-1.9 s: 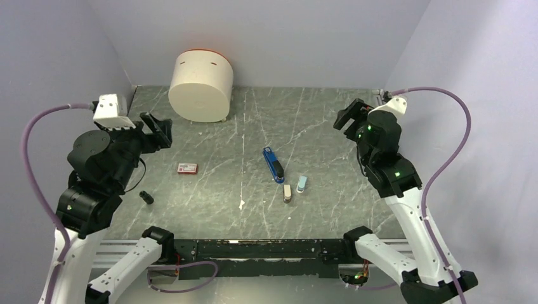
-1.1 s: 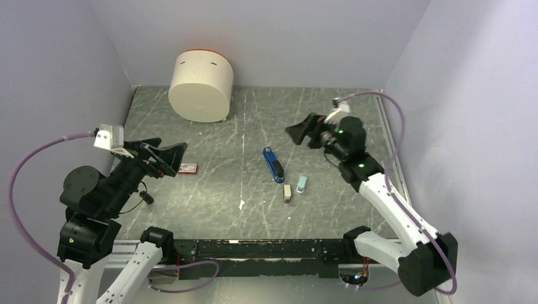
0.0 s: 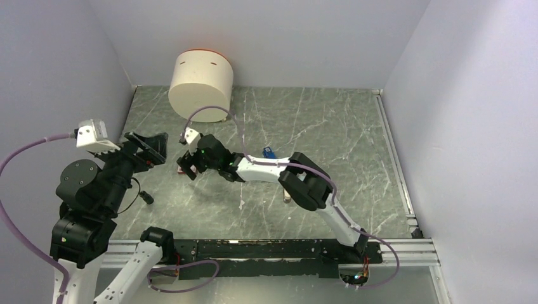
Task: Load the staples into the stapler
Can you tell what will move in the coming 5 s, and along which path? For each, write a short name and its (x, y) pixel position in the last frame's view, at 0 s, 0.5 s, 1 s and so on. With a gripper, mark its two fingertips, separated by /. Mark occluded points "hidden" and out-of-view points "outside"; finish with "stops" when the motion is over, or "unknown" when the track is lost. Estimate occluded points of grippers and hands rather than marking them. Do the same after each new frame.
red and white staple box sleeve: (187, 169) (187, 169) (187, 170) (210, 175) (227, 179) stops
robot's left gripper: (140, 139)/(165, 132) (139, 141)/(164, 132) (143, 141)/(168, 132) (157, 139)/(182, 130) (177, 144)/(200, 135) (182, 153)/(197, 144) (210, 176)/(219, 168) (217, 173)/(221, 170) stops
robot's right gripper: (182, 169)/(195, 153) (182, 176)/(192, 160) (186, 173)/(191, 165) (208, 179)/(211, 171) (227, 185)/(232, 172) stops

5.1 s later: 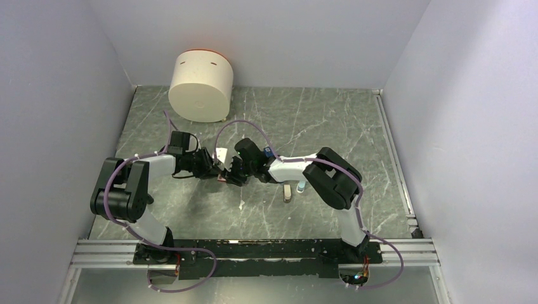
robot's right gripper: (226, 181)/(228, 174) (225, 180)/(226, 173) (224, 179)/(225, 171) (221, 178)/(222, 168) (221, 178)/(221, 170) (224, 181)/(229, 165) (227, 156)/(237, 150) (232, 174)/(238, 163) (235, 181)/(235, 167) (234, 179)/(232, 168) (232, 175)/(231, 168)

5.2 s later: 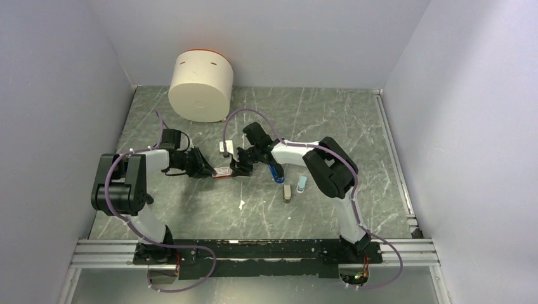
red and white staple box sleeve: (222, 172) (222, 172) (221, 171) (221, 171) (221, 172) (216, 172) (205, 171) (198, 170) stops
robot's left gripper: (214, 175)/(216, 173) (212, 173)/(214, 171) (212, 172)/(213, 171) (212, 172)/(213, 171) (213, 172)/(213, 172) (210, 173)/(210, 172) (198, 170)/(198, 170) (181, 171)/(189, 166) (178, 155)/(191, 149) (183, 157)/(196, 153) (183, 158)/(195, 154)
robot's right gripper: (231, 175)/(231, 168) (231, 174)/(231, 167) (231, 174)/(231, 168) (231, 174)/(231, 168) (231, 174)/(231, 168) (232, 174)/(231, 167) (232, 174)/(231, 167) (231, 175)/(232, 163) (227, 147)/(234, 138) (229, 172)/(246, 163) (229, 173)/(240, 169)

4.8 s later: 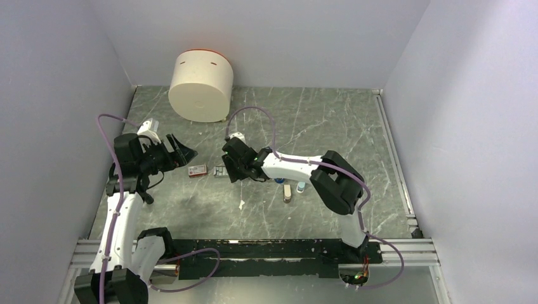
robot's left gripper: (180, 158)/(196, 153) (183, 159)/(195, 155) (182, 160)/(194, 155) (181, 160)/(194, 155) (177, 157)/(195, 152) (180, 155)/(197, 152) (180, 155)/(197, 152) (180, 156)/(197, 152) (183, 158)/(198, 153) (193, 161)/(209, 156) (237, 186)/(251, 182)
robot's right gripper: (232, 176)/(243, 171) (227, 177)/(239, 172) (223, 173)/(236, 169) (223, 171)/(235, 167) (241, 163)/(264, 156) (283, 185)/(304, 182) (283, 195)/(298, 194) (271, 178)/(285, 175) (271, 175)/(283, 172) (271, 172)/(277, 170) (269, 180)/(274, 181)

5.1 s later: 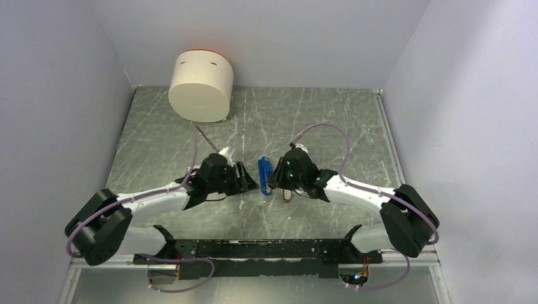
blue stapler: (266, 175) (265, 175) (266, 175) (266, 174) (270, 161) (274, 154) (275, 157) (276, 165) stops
robot's left gripper: (247, 189)/(258, 186) (257, 189)/(265, 187) (262, 188)/(262, 188) (261, 190)/(261, 190) (260, 192)/(260, 192) (262, 199)/(262, 199) (264, 177)/(278, 175) (270, 175)/(281, 170) (274, 175)/(278, 173) (274, 181)/(277, 180) (271, 185)/(273, 185)
robot's right gripper: (269, 181)/(274, 182) (267, 180)/(272, 182) (269, 181)/(274, 183) (275, 174)/(280, 176) (276, 154)/(282, 154) (276, 135)/(281, 135) (280, 152)/(285, 153) (282, 158)/(286, 160) (282, 160)/(286, 162) (284, 157)/(289, 159) (284, 154)/(289, 155)

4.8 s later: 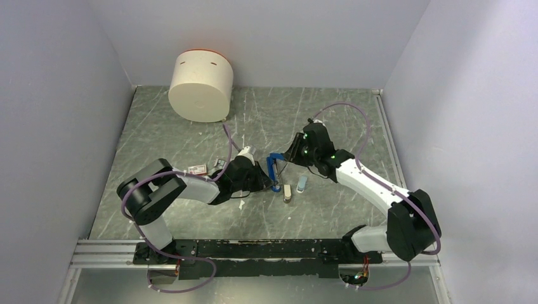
robot's left gripper: (273, 184)/(274, 184) (270, 186)/(272, 186) (271, 189)/(272, 189) (271, 190)/(272, 190) (268, 191)/(270, 191) (265, 191)/(267, 190) (256, 191)/(261, 190) (238, 177)/(252, 176) (225, 179)/(244, 181) (227, 183)/(246, 186) (232, 184)/(249, 187)
robot's right gripper: (284, 156)/(289, 157) (280, 140)/(285, 141) (272, 129)/(278, 129) (268, 128)/(274, 128) (263, 132)/(273, 132) (263, 134)/(277, 134) (265, 124)/(279, 125) (288, 162)/(301, 163) (295, 180)/(309, 181) (298, 186)/(308, 188) (297, 186)/(305, 187)

